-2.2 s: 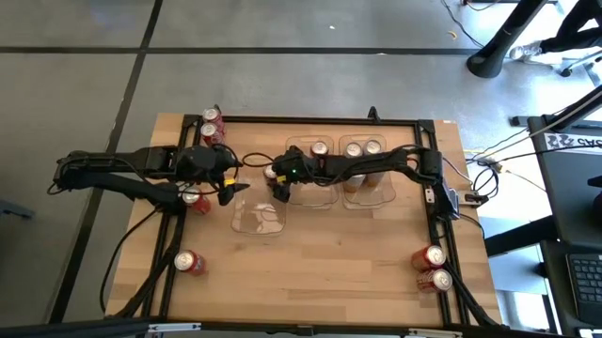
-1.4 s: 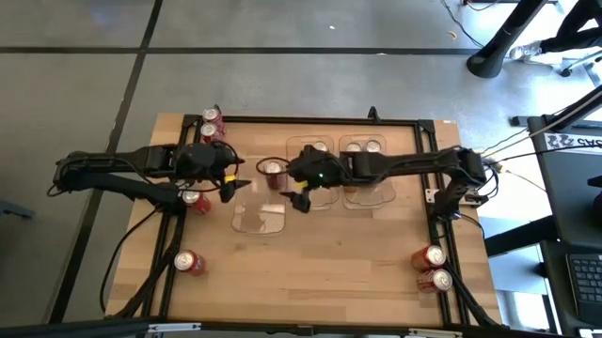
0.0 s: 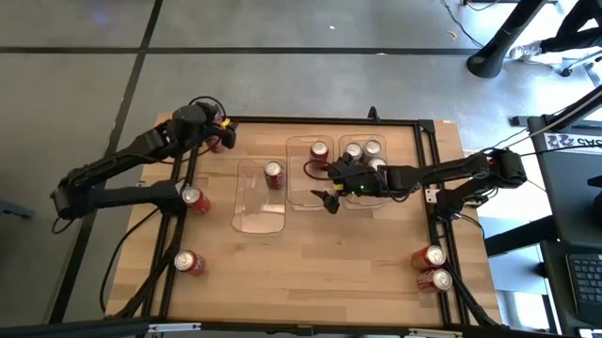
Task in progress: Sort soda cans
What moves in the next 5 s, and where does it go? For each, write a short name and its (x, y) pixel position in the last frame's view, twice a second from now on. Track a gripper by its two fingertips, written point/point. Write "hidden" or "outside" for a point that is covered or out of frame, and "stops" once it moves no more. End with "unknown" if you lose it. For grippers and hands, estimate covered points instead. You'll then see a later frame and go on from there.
pinkish red soda can: (213, 137) (213, 137) (213, 137) (213, 137) (213, 137) (213, 137) (216, 139) (225, 142) (233, 149) (242, 159) (249, 170)
robot's left gripper: (218, 112)/(238, 124) (219, 116)/(239, 125) (206, 128)/(227, 136) (196, 122)/(218, 130) (199, 126)/(220, 133) (202, 131)/(222, 139) (205, 133)/(221, 141) (212, 133)/(227, 143) (218, 132)/(231, 145) (237, 150)/(244, 167) (245, 159)/(251, 177)

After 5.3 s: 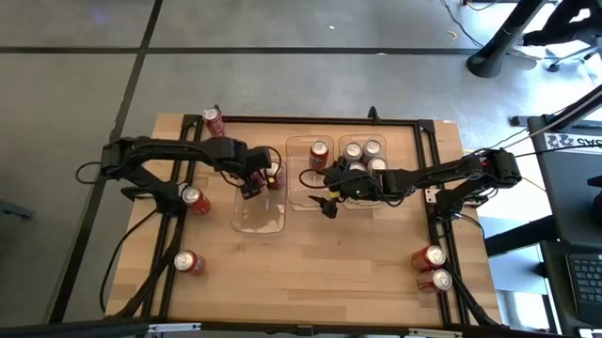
pinkish red soda can: (214, 122) (214, 122) (214, 122) (214, 122) hidden (214, 122) (214, 122) (214, 122) (215, 124) (218, 132) (221, 133)
robot's left gripper: (246, 166)/(252, 183) (247, 164)/(254, 182) (244, 162)/(252, 183) (242, 152)/(252, 173) (207, 111)/(227, 126) (204, 96)/(227, 105) (203, 100)/(223, 111) (206, 105)/(223, 120) (208, 110)/(222, 127) (209, 124)/(224, 139) (215, 130)/(227, 141)

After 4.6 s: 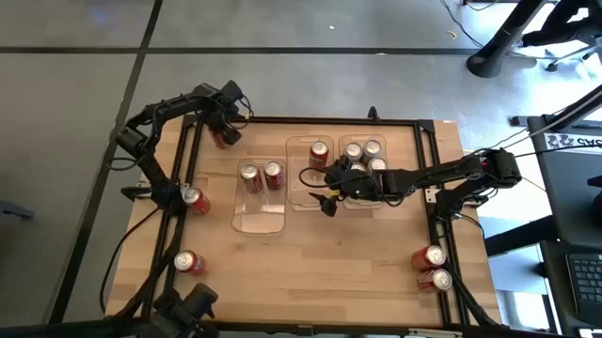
pinkish red soda can: (219, 134) (221, 133) (229, 133) (241, 148) (260, 177) (254, 196) (251, 198) stops
robot's left gripper: (213, 127)/(227, 140) (216, 128)/(228, 139) (219, 127)/(231, 140) (234, 135)/(244, 150) (256, 167)/(261, 185) (248, 188)/(253, 206) (246, 191)/(252, 208) (247, 189)/(253, 207) (246, 187)/(252, 207) (248, 179)/(254, 201) (252, 176)/(257, 199)
robot's right gripper: (309, 193)/(319, 171) (309, 193)/(319, 171) (309, 193)/(318, 171) (309, 192)/(318, 171) (309, 192)/(318, 171) (309, 192)/(318, 171) (309, 192)/(318, 170) (309, 192)/(318, 171) (309, 192)/(318, 171) (309, 192)/(318, 171) (330, 217)/(335, 193)

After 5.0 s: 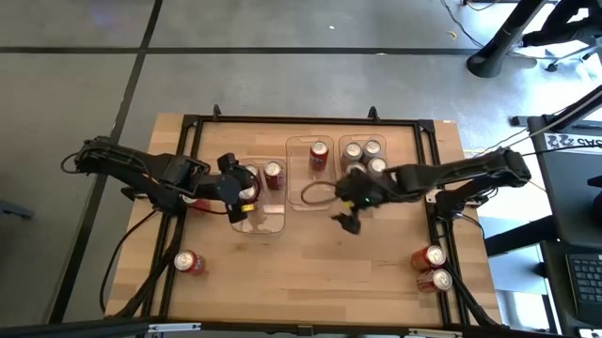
red Coca-Cola can: (434, 281) (434, 281) (434, 281) (434, 281) (434, 281) (434, 281) (434, 281) (434, 281) (431, 282) (382, 270) (340, 241)
robot's right gripper: (330, 217)/(335, 193) (378, 262)/(386, 238) (395, 293)/(404, 270) (420, 290)/(437, 269) (425, 284)/(445, 265) (429, 284)/(451, 268) (428, 287)/(449, 272) (426, 288)/(442, 274) (425, 294)/(437, 280) (385, 276)/(394, 260) (324, 230)/(329, 211)

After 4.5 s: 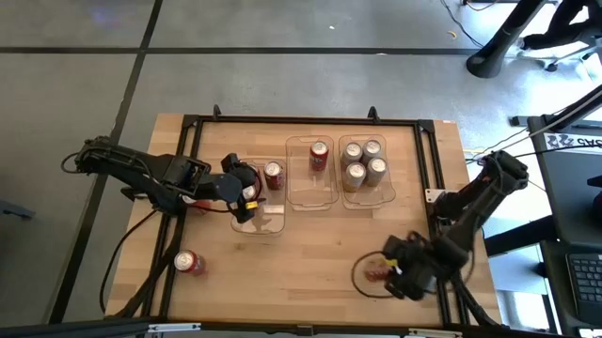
red Coca-Cola can: (382, 270) (340, 241) (297, 211) (285, 199) (280, 192) (276, 188) (274, 187) (274, 192) stops
robot's left gripper: (258, 176)/(265, 198) (259, 176)/(268, 198) (265, 184)/(269, 195) (268, 195)/(268, 196) (269, 196)/(269, 196) (247, 184)/(248, 184) (244, 180)/(244, 180) (245, 181)/(245, 181) stops
robot's right gripper: (385, 276)/(394, 260) (324, 230)/(329, 211) (300, 215)/(304, 196) (288, 206)/(292, 187) (275, 193)/(280, 175) (269, 183)/(275, 165) (267, 187)/(272, 170) (267, 192)/(271, 175) (267, 193)/(271, 176) (267, 190)/(273, 174) (266, 191)/(273, 170)

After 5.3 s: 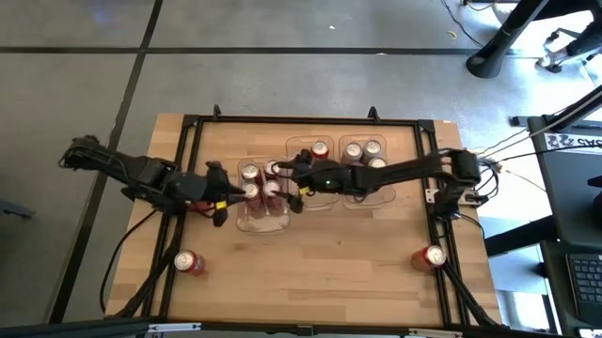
dark red soda can: (274, 175) (274, 175) (274, 174) (274, 167) (273, 160) (273, 155) stops
pinkish red soda can: (252, 177) (252, 177) (252, 177) (252, 171) (252, 164) (251, 158) stops
pinkish red soda can: (252, 196) (252, 196) (252, 196) (252, 190) (252, 182) (251, 176) stops
red Coca-Cola can: (273, 194) (273, 194) (272, 194) (272, 188) (271, 180) (271, 174) stops
clear plastic tray: (262, 194) (262, 194) (262, 194) (262, 188) (261, 180) (261, 175) stops
robot's left gripper: (246, 193)/(247, 198) (255, 245)/(255, 245) (261, 248)/(261, 248) (257, 230)/(257, 230) (255, 218)/(255, 218) (254, 215)/(255, 215) (246, 199)/(247, 204) (217, 178)/(222, 193) (212, 181)/(217, 196) (199, 180)/(207, 201) (188, 181)/(197, 202)
robot's right gripper: (271, 191)/(278, 167) (276, 203)/(280, 177) (277, 207)/(280, 181) (277, 209)/(279, 184) (278, 209)/(281, 184) (279, 210)/(281, 184) (279, 206)/(282, 181) (281, 198)/(286, 173) stops

